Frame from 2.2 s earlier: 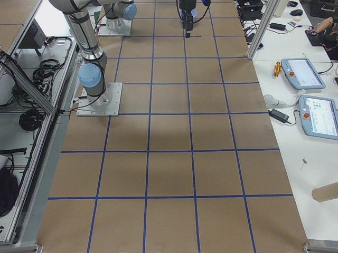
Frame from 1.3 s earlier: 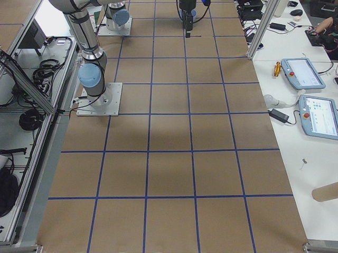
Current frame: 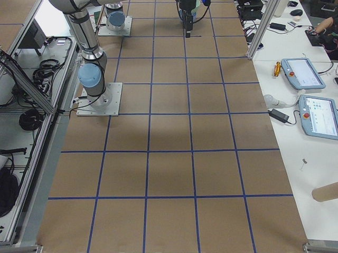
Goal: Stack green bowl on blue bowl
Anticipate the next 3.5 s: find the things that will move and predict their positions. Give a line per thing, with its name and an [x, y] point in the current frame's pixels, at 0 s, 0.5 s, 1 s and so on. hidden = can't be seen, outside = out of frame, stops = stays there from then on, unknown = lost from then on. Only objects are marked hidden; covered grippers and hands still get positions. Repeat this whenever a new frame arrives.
green bowl: [194, 4] [193, 8] [192, 12] stops

